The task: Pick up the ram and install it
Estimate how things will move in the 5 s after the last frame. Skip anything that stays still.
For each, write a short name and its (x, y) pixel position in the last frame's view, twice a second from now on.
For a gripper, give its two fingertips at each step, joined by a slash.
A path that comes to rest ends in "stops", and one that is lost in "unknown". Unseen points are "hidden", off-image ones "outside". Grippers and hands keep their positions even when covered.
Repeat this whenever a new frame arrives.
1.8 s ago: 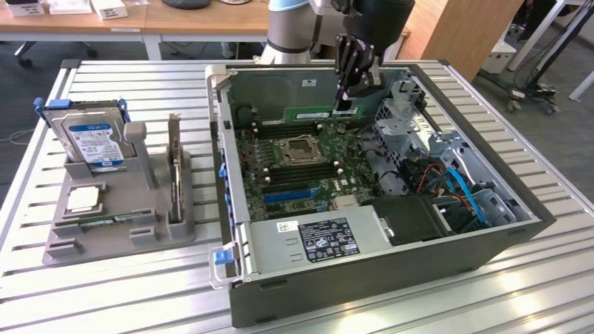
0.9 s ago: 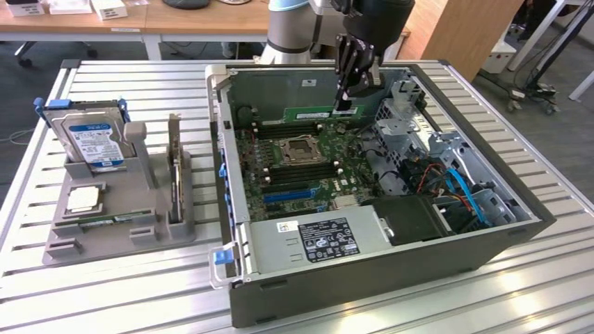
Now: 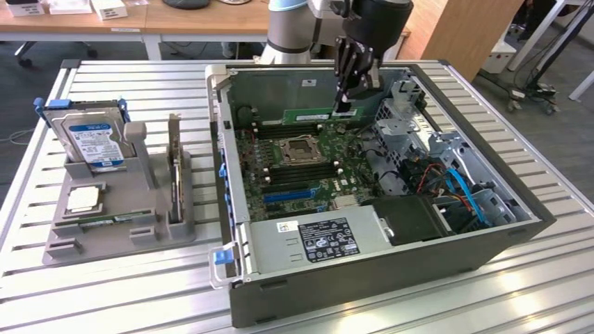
green RAM stick: (322, 115) (321, 120) (321, 124) (320, 128) (320, 131) (319, 135) (319, 139) (318, 142) (316, 145) (315, 148) (314, 151)
gripper: (339, 109)/(340, 109) (338, 113)/(338, 114) (337, 118)/(337, 118) (336, 122)/(336, 122) (334, 126)/(335, 126) (333, 130)/(333, 131) (332, 134)/(332, 134) (331, 138)/(331, 138) (330, 141)/(330, 142) (329, 144)/(329, 145) (328, 148)/(328, 149)

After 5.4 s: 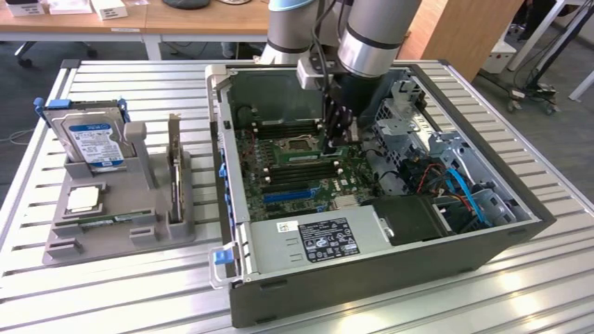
green RAM stick: (313, 154) (313, 155) (312, 155) (311, 155) (310, 158) (309, 160) (308, 161) (307, 161) (307, 163) stops

